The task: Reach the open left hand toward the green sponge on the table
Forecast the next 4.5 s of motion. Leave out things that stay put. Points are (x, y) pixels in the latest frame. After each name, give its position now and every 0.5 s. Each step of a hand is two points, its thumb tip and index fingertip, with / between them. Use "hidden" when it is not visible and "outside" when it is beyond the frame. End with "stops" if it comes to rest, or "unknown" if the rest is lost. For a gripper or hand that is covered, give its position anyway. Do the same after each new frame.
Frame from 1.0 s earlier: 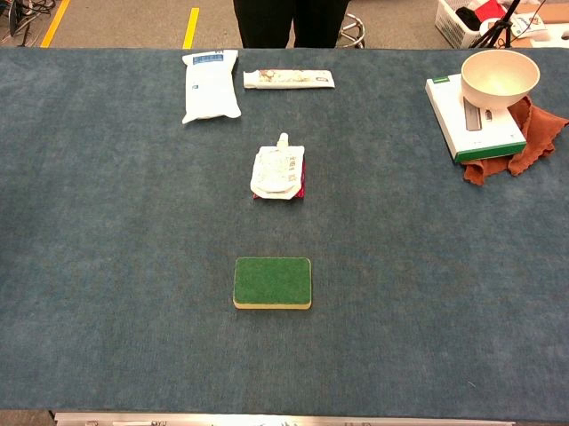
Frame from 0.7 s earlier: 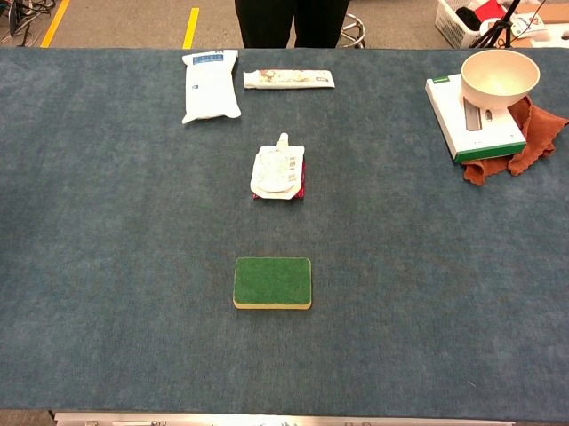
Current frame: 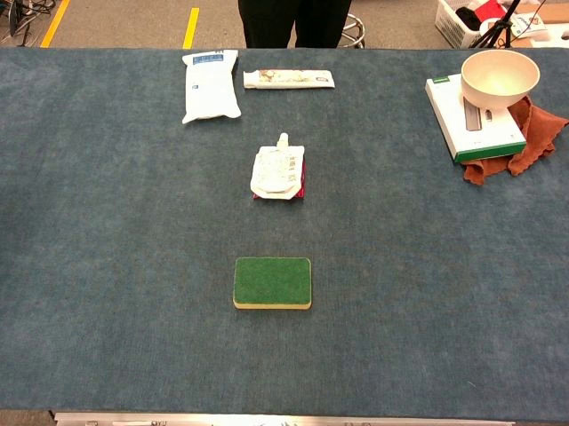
left black robot hand: outside outside outside outside outside outside (0, 138)/(44, 109) (0, 123)/(86, 97) (0, 141)/(140, 109) (0, 129)/(150, 96)

